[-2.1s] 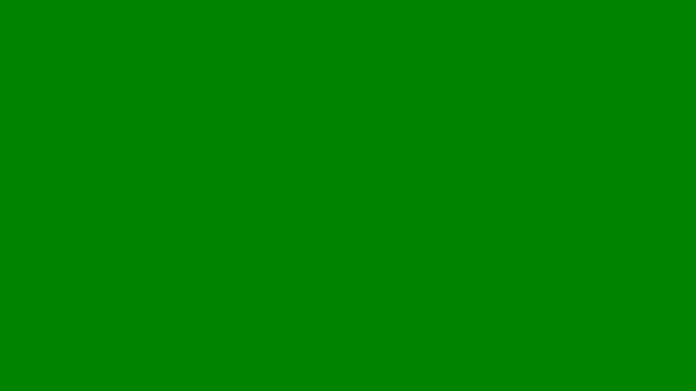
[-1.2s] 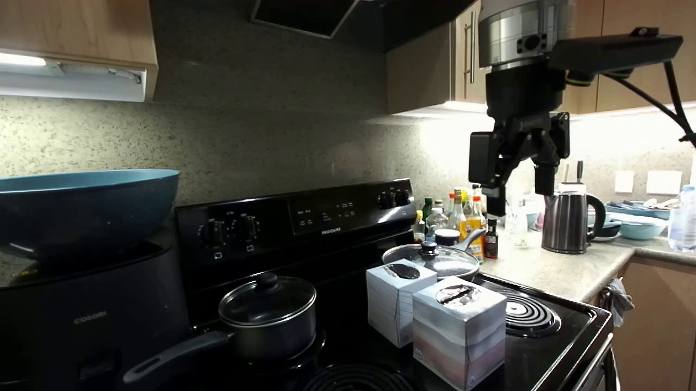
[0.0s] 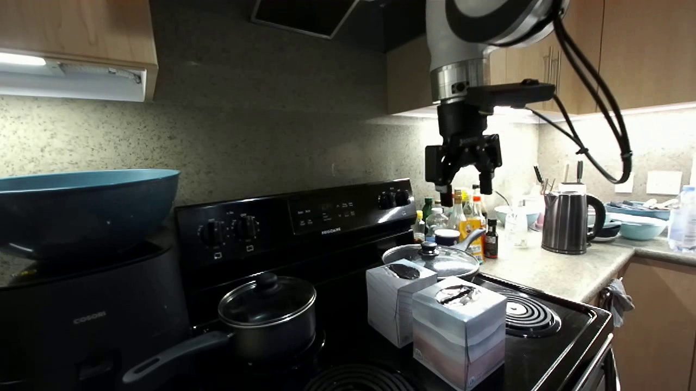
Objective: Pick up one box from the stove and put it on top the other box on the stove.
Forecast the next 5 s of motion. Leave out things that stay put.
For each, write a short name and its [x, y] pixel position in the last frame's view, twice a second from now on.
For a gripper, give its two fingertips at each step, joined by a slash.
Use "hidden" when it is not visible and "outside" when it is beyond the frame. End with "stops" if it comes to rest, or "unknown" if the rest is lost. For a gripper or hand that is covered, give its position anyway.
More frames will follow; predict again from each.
pale blue tissue box with thin wavy lines: [401, 301] [401, 301] [401, 301] [401, 301] [401, 301] [401, 301] [401, 301] [405, 299] [407, 291] [405, 279] [406, 253]
gripper: [486, 194]/[450, 205] [468, 208]/[435, 220] [449, 210]/[416, 220] [427, 230]/[396, 242] [423, 234]/[392, 246] [405, 252]/[376, 264] [402, 266]/[373, 281] [409, 272]/[388, 282] [403, 276]/[396, 280] [401, 272]/[398, 273] [396, 230]/[394, 231]

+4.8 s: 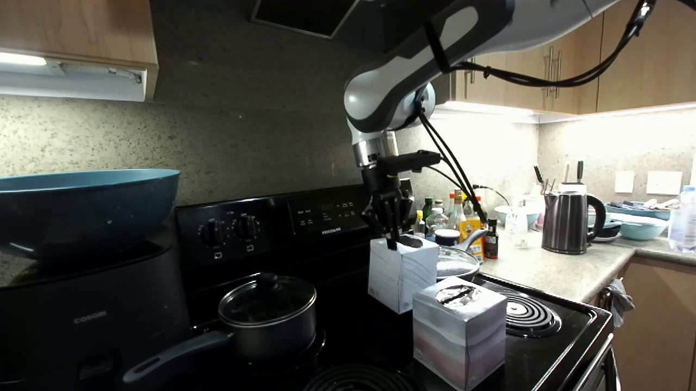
pale blue tissue box with thin wavy lines: [403, 272] [410, 227] [419, 214] [424, 217] [419, 240] [433, 254] [463, 256] [485, 258] [472, 258] [459, 259] [452, 260]
gripper: [397, 250]/[394, 252] [402, 201]/[400, 203] [409, 188]/[406, 189] [414, 190]/[410, 192] [404, 210]/[401, 212] [419, 223]/[414, 224] [450, 216]/[445, 217] [474, 229]/[471, 231] [451, 226]/[448, 227] [438, 227]/[435, 228] [441, 227]/[438, 229]

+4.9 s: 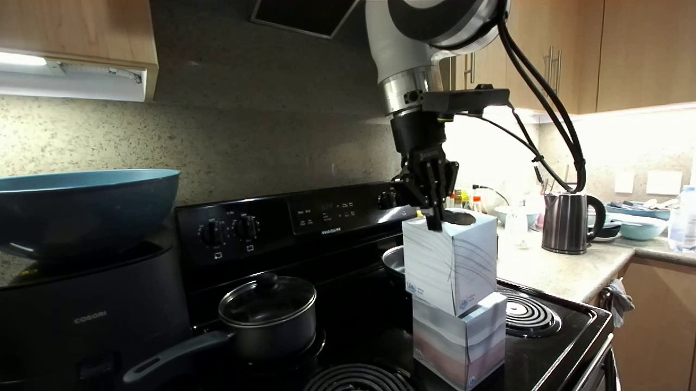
gripper: [440, 228]/[436, 230] [445, 230]/[442, 231] [442, 232]/[439, 233] [427, 231]/[424, 233] [427, 233]/[424, 234] [430, 219]/[427, 221] [437, 210]/[433, 211] [438, 231]/[435, 232] [442, 236]/[437, 238] [449, 231]/[429, 238] [452, 206]/[416, 220]

